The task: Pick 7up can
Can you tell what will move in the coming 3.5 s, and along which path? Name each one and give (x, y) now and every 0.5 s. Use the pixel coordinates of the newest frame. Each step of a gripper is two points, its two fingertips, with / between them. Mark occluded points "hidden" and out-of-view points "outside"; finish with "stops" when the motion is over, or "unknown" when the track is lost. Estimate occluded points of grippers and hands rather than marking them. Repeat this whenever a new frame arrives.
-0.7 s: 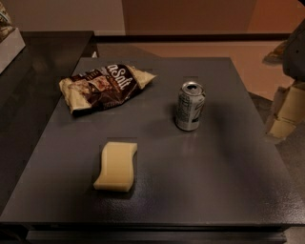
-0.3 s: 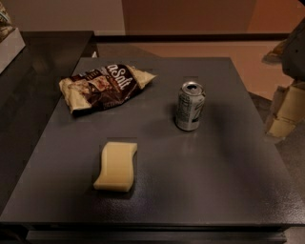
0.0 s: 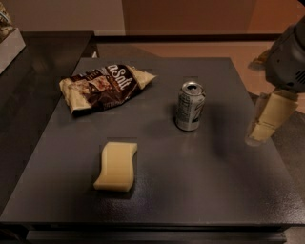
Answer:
silver 7up can: (190, 106) (190, 106) (190, 106) (190, 106) (190, 105) (190, 103) (188, 94) (181, 75)
robot gripper: (252, 142)/(251, 66) (225, 142)/(231, 75) (205, 137)/(214, 80) (192, 129)/(200, 84) (185, 117)/(192, 89) (180, 107)/(187, 91) (178, 97)/(184, 81) (172, 78)/(178, 62)

